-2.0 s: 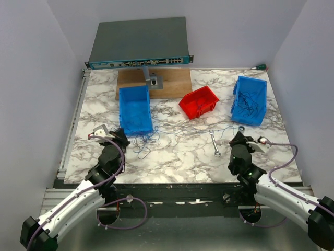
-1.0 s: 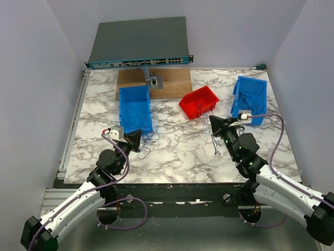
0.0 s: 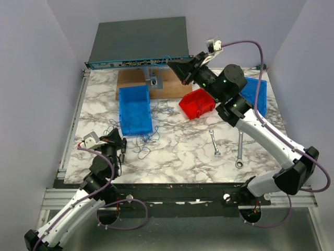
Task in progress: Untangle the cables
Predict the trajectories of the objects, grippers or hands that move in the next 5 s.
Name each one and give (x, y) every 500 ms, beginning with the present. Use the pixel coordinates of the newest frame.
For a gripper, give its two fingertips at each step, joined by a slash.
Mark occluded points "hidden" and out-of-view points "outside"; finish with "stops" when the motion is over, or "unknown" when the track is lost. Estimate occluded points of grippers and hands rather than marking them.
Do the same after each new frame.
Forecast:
thin blue cable: (162, 92) (143, 90) (136, 107) (135, 112) stops
thin purple cable: (128, 132) (128, 132) (128, 132) (137, 134) (161, 140) (176, 148) (176, 149) (176, 151) (182, 131) (190, 98) (194, 94)
robot's left gripper: (116, 128)/(116, 128) (116, 130)/(116, 129) (116, 130)/(116, 129) (126, 126)/(126, 126) (162, 133)/(163, 134) (163, 129)/(174, 139) (152, 127)/(166, 134) (152, 127)/(166, 134) (151, 126)/(165, 134) (146, 126)/(160, 133) (144, 125)/(159, 132)
robot's right gripper: (168, 62)/(168, 62) (139, 63)/(139, 63) (136, 85)/(137, 84) (148, 105)/(159, 97) (180, 140)/(191, 133) (182, 138)/(194, 132) (172, 143)/(186, 137) (177, 141)/(177, 140) (182, 118)/(182, 118) (196, 83)/(196, 83) (202, 86)/(202, 86)

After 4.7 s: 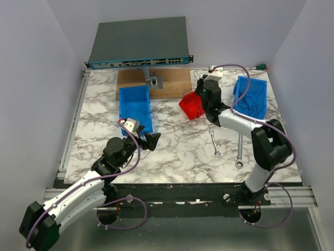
thin purple cable: (193, 89) (195, 97) (197, 105) stops
thin blue cable: (148, 138) (148, 138) (148, 138) (148, 138) (148, 138) (160, 142) (168, 144) (170, 145) (167, 148) (174, 157) (176, 160)
thin black cable: (144, 147) (144, 147) (144, 147) (144, 147) (144, 147) (153, 148) (160, 147) (163, 146) (163, 144) (170, 154) (171, 157)
robot's left gripper: (145, 126)/(160, 133) (143, 125)/(159, 132) (141, 125)/(158, 131) (136, 130)/(151, 132) (141, 134)/(149, 134) (150, 136)/(150, 136) (164, 139)/(165, 140) (164, 140)/(165, 140) (161, 140)/(161, 140) (171, 149)/(171, 149) (171, 152)/(172, 152)
robot's right gripper: (199, 81)/(199, 81) (198, 87)/(206, 89) (192, 85)/(208, 88) (191, 115)/(206, 115) (187, 127)/(201, 124) (180, 131)/(191, 127) (168, 147)/(175, 139) (171, 142)/(171, 142) (174, 139)/(182, 132) (166, 141)/(172, 133) (164, 147)/(168, 144)

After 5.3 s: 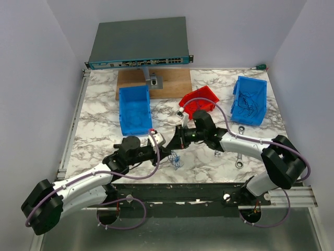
thin blue cable: (175, 160) (171, 158) (169, 158) (168, 158) (166, 160) (165, 161) (157, 152) (143, 137) (129, 121) (130, 117) (132, 116)
thin black cable: (171, 158) (169, 157) (168, 156) (167, 157) (166, 158) (166, 159) (179, 148) (199, 131) (218, 114) (221, 111) (222, 109)
robot's left gripper: (171, 151)/(171, 151) (168, 146)/(168, 146) (165, 144)/(165, 144) (166, 144)/(166, 144) (166, 144)/(167, 144) (167, 144)/(167, 144) (155, 135)/(156, 135) (113, 129)/(113, 128) (113, 107)/(113, 107) (117, 88)/(117, 88) (123, 103)/(133, 100)
robot's right gripper: (166, 149)/(166, 149) (194, 119)/(194, 119) (181, 140)/(191, 135) (170, 153)/(177, 143) (167, 146)/(172, 139) (166, 155)/(170, 146) (179, 137)/(179, 137) (224, 118)/(224, 118) (229, 110)/(230, 110) (230, 109)/(230, 109) (231, 107)/(231, 107)

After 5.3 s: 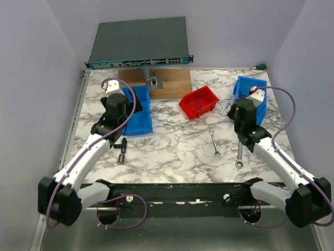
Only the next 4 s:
thin black cable: (223, 107) (238, 97) (251, 89) (247, 101) stops
robot's left gripper: (120, 105)/(139, 99) (125, 123)/(143, 122) (124, 123)/(142, 123) (123, 124)/(141, 124) (126, 124)/(144, 125) (126, 125)/(144, 126) (116, 124)/(136, 124) (104, 121)/(123, 120) (102, 113)/(121, 113)
robot's right gripper: (234, 106)/(235, 106) (252, 81)/(252, 81) (264, 80)/(264, 80) (250, 81)/(264, 90) (236, 107)/(250, 112) (231, 120)/(246, 125) (229, 115)/(244, 118) (226, 115)/(241, 116) (225, 115)/(241, 116)

